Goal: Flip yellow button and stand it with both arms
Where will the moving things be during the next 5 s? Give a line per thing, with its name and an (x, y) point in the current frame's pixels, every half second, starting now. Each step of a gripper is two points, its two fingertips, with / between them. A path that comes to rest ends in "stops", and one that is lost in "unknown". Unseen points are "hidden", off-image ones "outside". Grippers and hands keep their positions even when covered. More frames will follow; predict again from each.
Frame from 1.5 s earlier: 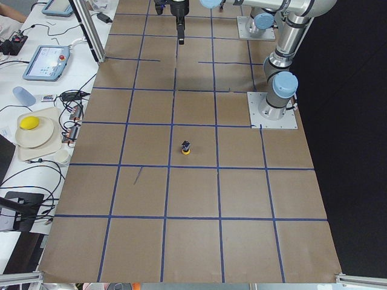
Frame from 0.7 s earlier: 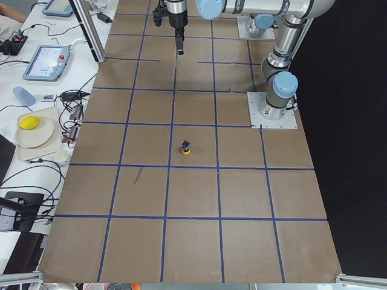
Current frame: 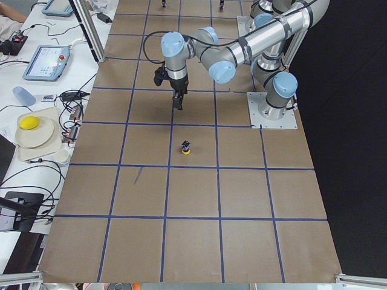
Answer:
yellow push button with black body: (186, 147) (186, 147) (186, 147) (185, 147) (184, 147) (182, 146) hidden hidden hidden hidden (191, 6)
robot's left gripper: (181, 110)/(185, 95) (176, 144)/(184, 130) (180, 152)/(188, 137) (181, 152)/(190, 138) (182, 152)/(190, 140) (182, 149)/(186, 143) (178, 136)/(182, 131) (184, 96)/(188, 90) (187, 54)/(190, 46) (187, 27)/(188, 19) (190, 14)/(191, 7)

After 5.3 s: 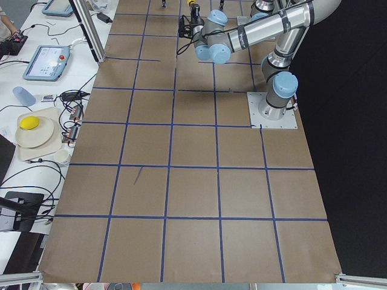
robot's right gripper: outside outside outside outside outside/(189, 0) outside outside outside/(188, 0) outside/(189, 4) outside/(190, 4) outside/(191, 1)

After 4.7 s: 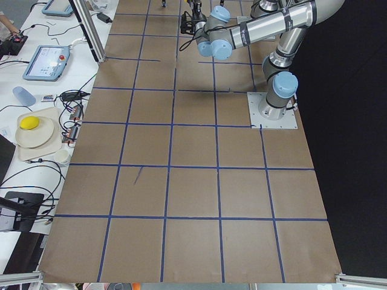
robot's left gripper: (193, 7)/outside (193, 7)/outside (193, 7)/outside (193, 6)/outside (193, 6)/outside (193, 12)/outside (189, 13)/outside (187, 18)/outside (189, 37)/(187, 18) (189, 52)/(189, 35) (188, 54)/(190, 42)
robot's right gripper: outside/(191, 3) outside outside/(192, 0) outside/(190, 2) outside/(189, 2) outside/(188, 0) outside outside outside outside (186, 0)/outside

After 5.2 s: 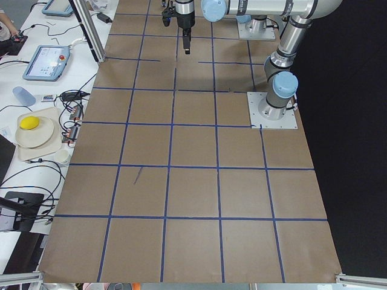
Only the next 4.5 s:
robot's left gripper: (188, 54)/(188, 42) (184, 48)/(183, 35) stops
robot's right gripper: (188, 0)/outside outside outside outside outside outside outside outside outside outside

